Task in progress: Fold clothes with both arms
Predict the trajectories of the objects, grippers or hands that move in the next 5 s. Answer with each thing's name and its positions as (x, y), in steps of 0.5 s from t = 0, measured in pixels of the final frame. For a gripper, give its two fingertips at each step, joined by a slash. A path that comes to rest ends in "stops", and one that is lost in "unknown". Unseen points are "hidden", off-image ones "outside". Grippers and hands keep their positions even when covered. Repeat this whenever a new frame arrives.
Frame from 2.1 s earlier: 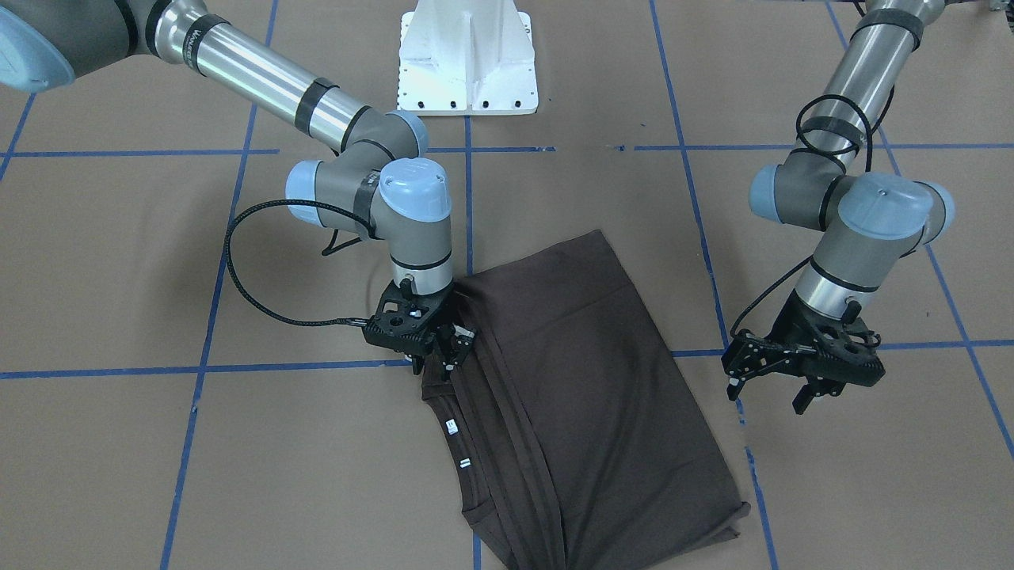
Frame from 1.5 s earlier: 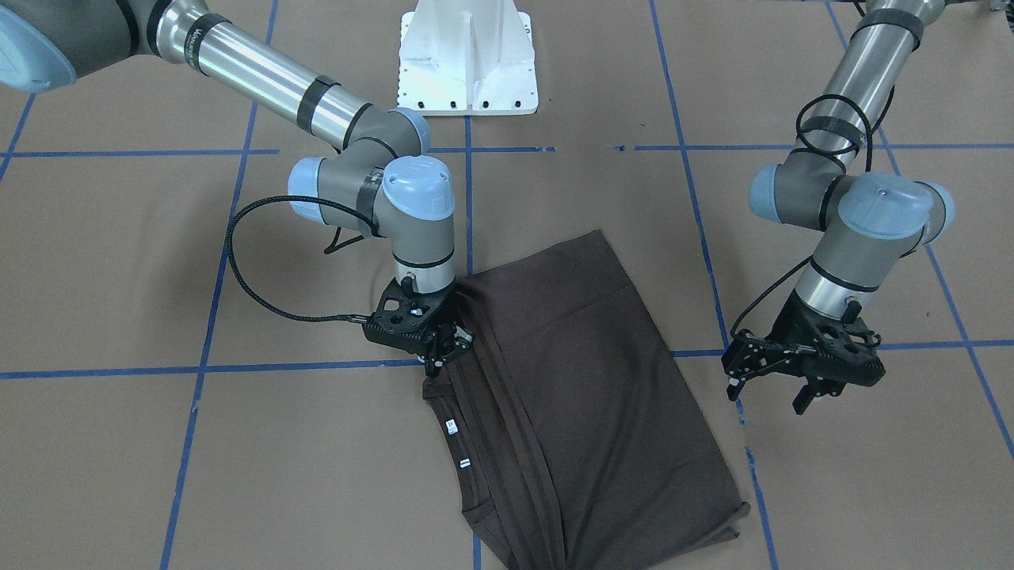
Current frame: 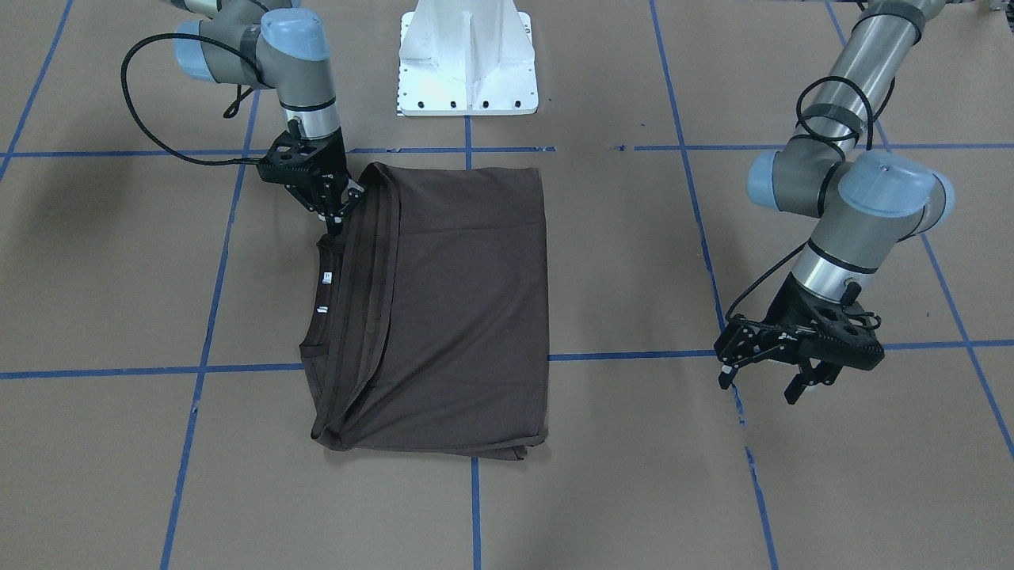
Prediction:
robot's left gripper: (785, 400)/(724, 386) (779, 397)/(719, 383) (775, 394)/(715, 379) (777, 393)/(717, 378) (780, 390)/(720, 376) (779, 389)/(721, 376) (778, 389)/(719, 376) (777, 389)/(718, 375) (740, 367)/(682, 349) (627, 248)/(583, 231) (565, 192)/(540, 188)
robot's right gripper: (336, 233)/(335, 233) (354, 219)/(328, 217) (400, 184)/(348, 185) (406, 177)/(370, 181) (391, 181)/(390, 181) (387, 181)/(386, 181) (367, 170)/(366, 170) (372, 160)/(356, 159) (384, 149)/(337, 155) (337, 158)/(289, 167) (328, 163)/(281, 171)

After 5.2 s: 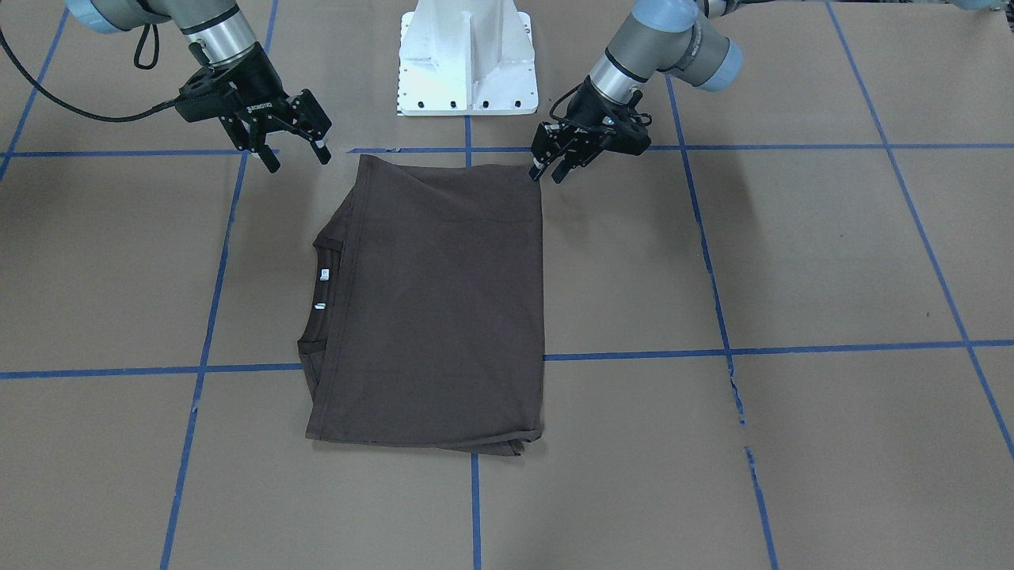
robot's left gripper: (554, 183)/(533, 180) (541, 173)/(521, 171) (534, 172)/(518, 171) (534, 175)/(520, 175) (531, 175)/(520, 175) (521, 172)/(520, 172) (515, 168)/(514, 168) (512, 163)/(511, 163) stops
robot's right gripper: (326, 164)/(279, 172) (325, 166)/(278, 173) (324, 166)/(277, 173) (324, 167)/(277, 174) (323, 168)/(276, 175) (326, 175)/(282, 177) (373, 193)/(335, 183) (381, 203)/(345, 191) stops

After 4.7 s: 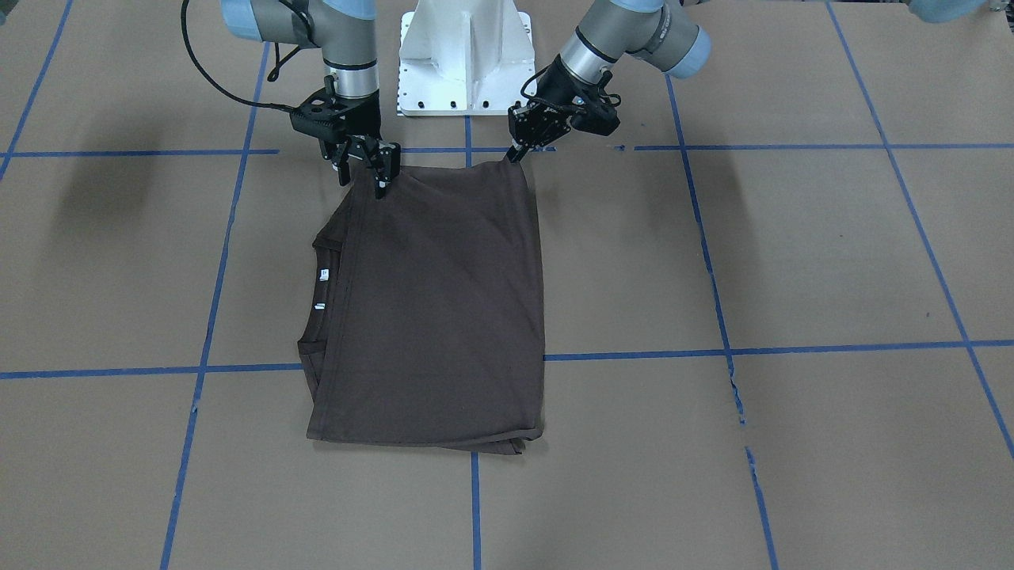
dark brown T-shirt: (431, 307) (431, 307) (431, 307) (431, 307) (431, 307) (431, 304) (438, 258) (444, 212) (448, 191) (448, 216) (448, 240)
robot's left gripper: (511, 161)/(510, 161) (512, 160)/(511, 160) (512, 160)/(512, 160) (513, 160)/(512, 160) (513, 160)/(512, 160) (512, 159)/(512, 159) (507, 136)/(506, 135) (516, 65)/(515, 65) (519, 52)/(518, 52) (521, 106)/(520, 106) (531, 168)/(530, 168)
robot's right gripper: (379, 198)/(347, 186) (378, 196)/(347, 185) (378, 196)/(348, 186) (377, 197)/(348, 186) (370, 194)/(359, 190) (367, 192)/(366, 191) (376, 175)/(374, 174) (371, 102)/(370, 101) (364, 100)/(363, 100) (363, 146)/(361, 145) (372, 203)/(370, 202)

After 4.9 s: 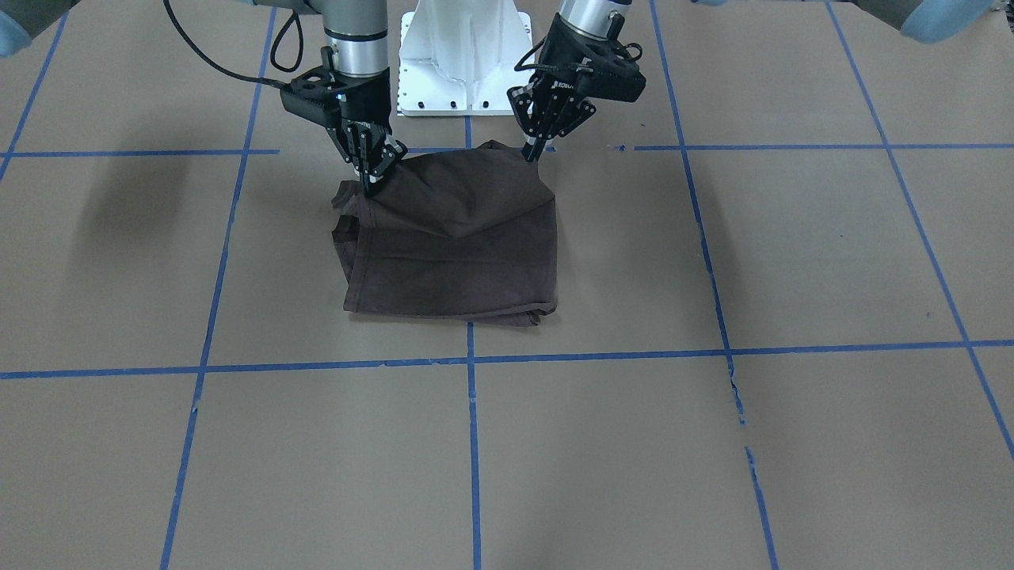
dark brown T-shirt: (448, 238) (444, 251) (442, 261) stops
robot's left gripper: (529, 159)/(528, 158) (532, 234)/(531, 234) (533, 277)/(532, 277) (534, 306)/(533, 306) (546, 315)/(533, 315) (596, 315)/(544, 309) (608, 313)/(553, 306) stops
robot's right gripper: (371, 194)/(369, 193) (366, 242)/(365, 242) (362, 265)/(360, 264) (361, 272)/(360, 271) (376, 281)/(351, 270) (426, 264)/(373, 251) (443, 244)/(390, 236) (427, 258)/(373, 251) (384, 307)/(327, 298) (362, 348)/(298, 338) (411, 290)/(350, 284)

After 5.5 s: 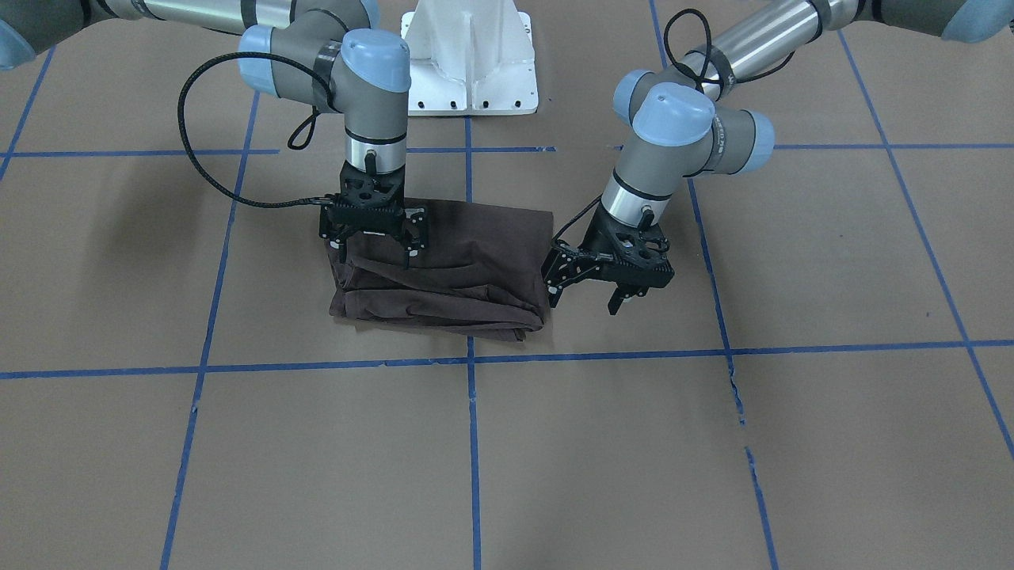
dark brown T-shirt: (439, 268) (439, 268) (439, 268) (438, 269) (437, 272) (435, 276) (432, 280) (426, 284) stops
robot's left gripper: (608, 312)/(554, 305) (608, 312)/(554, 305) (608, 312)/(554, 305) (609, 312)/(555, 304) (615, 308)/(560, 300) (614, 307)/(560, 300) (615, 308)/(561, 300) (616, 307)/(562, 300) (595, 303)/(541, 296) (557, 310)/(509, 312) (528, 320)/(510, 323)
robot's right gripper: (404, 267)/(346, 262) (393, 269)/(353, 265) (385, 270)/(348, 266) (377, 272)/(346, 268) (359, 277)/(359, 277) (338, 306)/(338, 306) (329, 331)/(329, 331) (328, 345)/(314, 341) (348, 329)/(289, 320) (340, 318)/(274, 309) (334, 317)/(268, 309)

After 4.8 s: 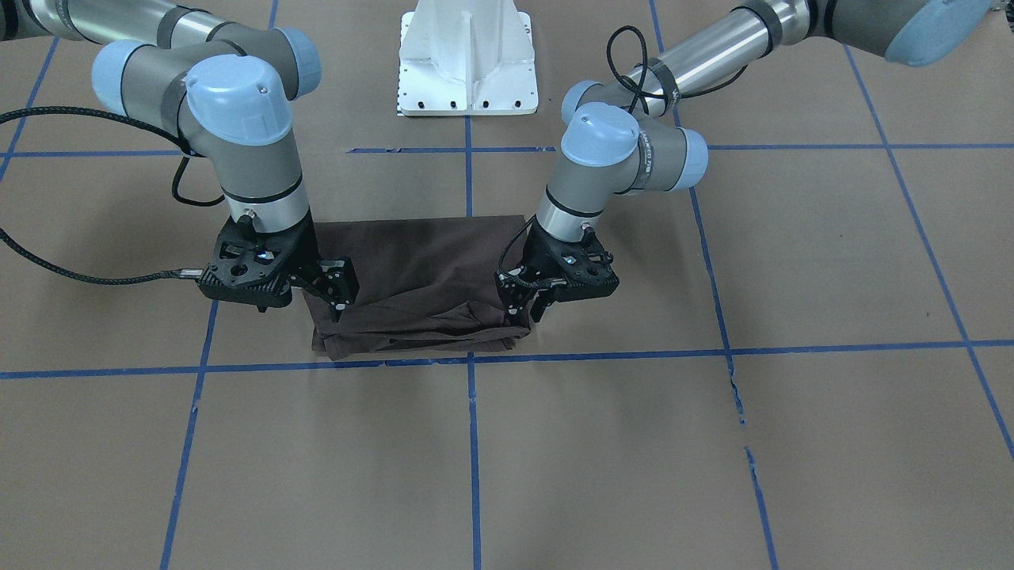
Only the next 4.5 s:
dark brown T-shirt: (421, 287) (421, 287) (431, 292) (442, 299) (452, 304) stops
robot's left gripper: (534, 319)/(512, 322) (519, 322)/(516, 322) (546, 348)/(545, 348) (582, 365)/(558, 366) (671, 337)/(611, 327) (800, 274)/(734, 257) (917, 226)/(854, 210) outside/(997, 193) outside outside
robot's right gripper: (335, 317)/(269, 309) (334, 317)/(268, 308) (334, 315)/(268, 307) (336, 313)/(270, 305) (292, 291)/(224, 288) (79, 280)/outside outside outside stops

